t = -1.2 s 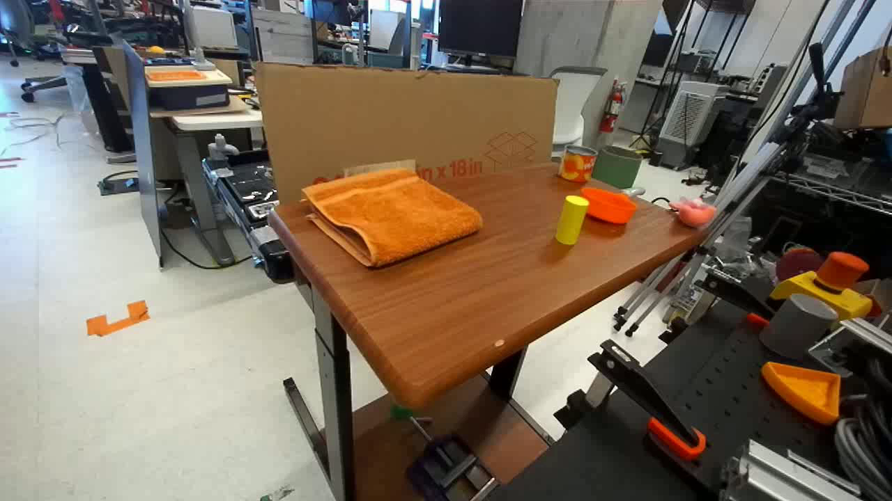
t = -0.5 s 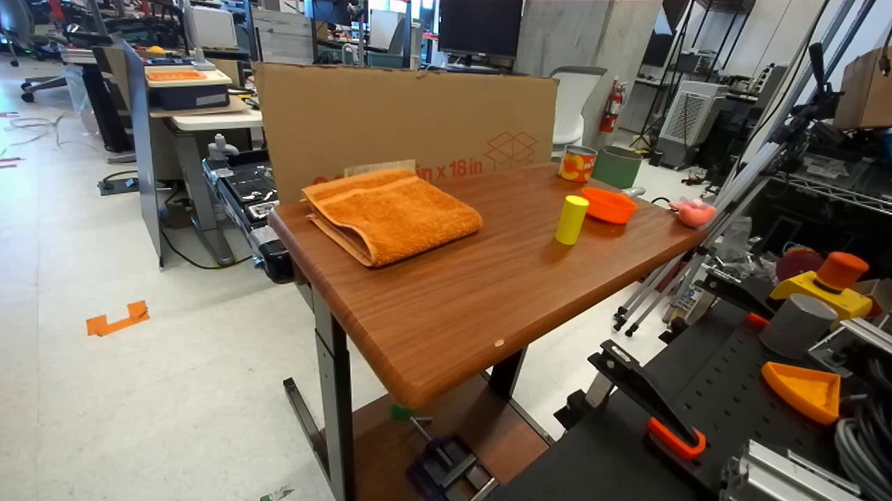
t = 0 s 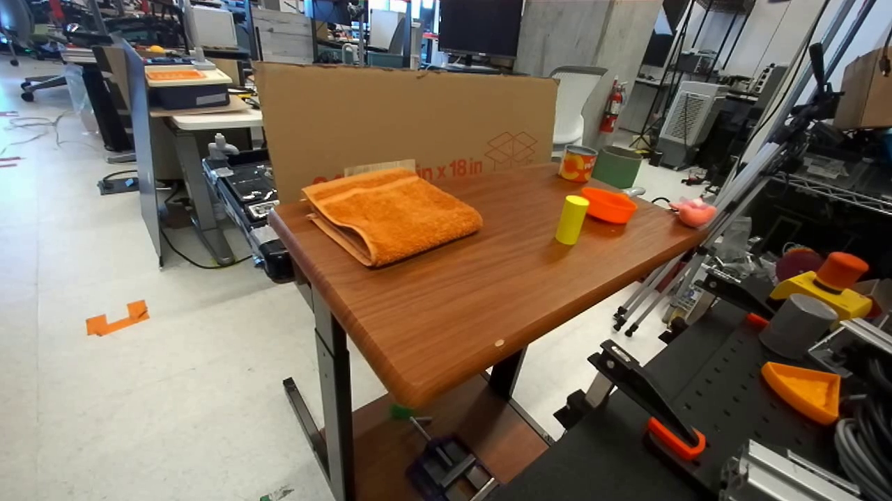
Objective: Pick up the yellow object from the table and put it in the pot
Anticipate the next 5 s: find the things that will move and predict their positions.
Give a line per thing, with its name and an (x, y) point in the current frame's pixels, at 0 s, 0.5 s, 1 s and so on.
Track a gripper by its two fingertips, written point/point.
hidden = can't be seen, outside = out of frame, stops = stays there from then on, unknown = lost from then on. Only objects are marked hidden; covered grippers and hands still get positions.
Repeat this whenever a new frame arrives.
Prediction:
yellow cylinder: (571, 220) (571, 220) (571, 220) (571, 220) (560, 218) (560, 195) (594, 134) (625, 81) (624, 116) (615, 154) (611, 175)
gripper: (777, 2)/outside (654, 137)/(592, 128) (632, 188)/(570, 179) (604, 213)/(545, 205) (576, 219)/(531, 212) (559, 211)/(532, 205) (609, 137)/(578, 127) (647, 74)/(620, 63) (637, 123)/(611, 116) (629, 162)/(604, 155) (626, 185)/(601, 179)

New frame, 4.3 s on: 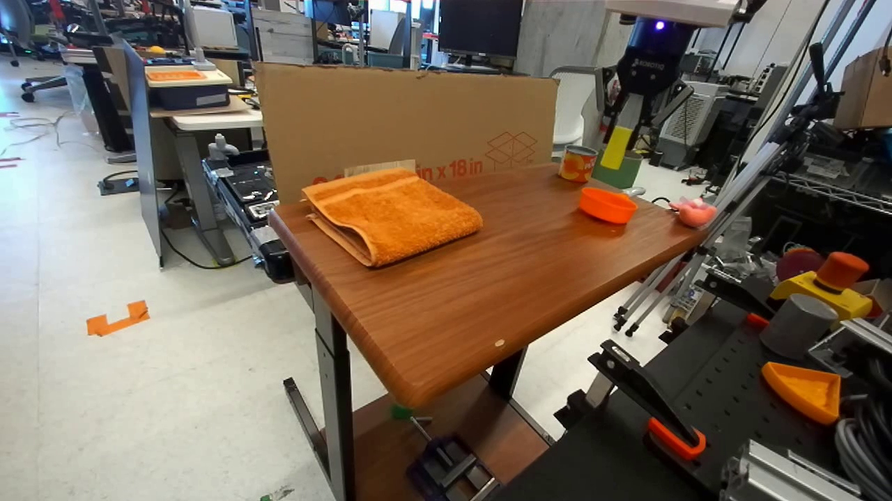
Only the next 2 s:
yellow cylinder: (616, 147) (613, 168) (609, 189) (608, 198) (608, 198)
gripper: (631, 151)/(606, 144) (627, 179)/(602, 173) (622, 196)/(597, 191) (624, 199)/(590, 194) (646, 187)/(582, 180)

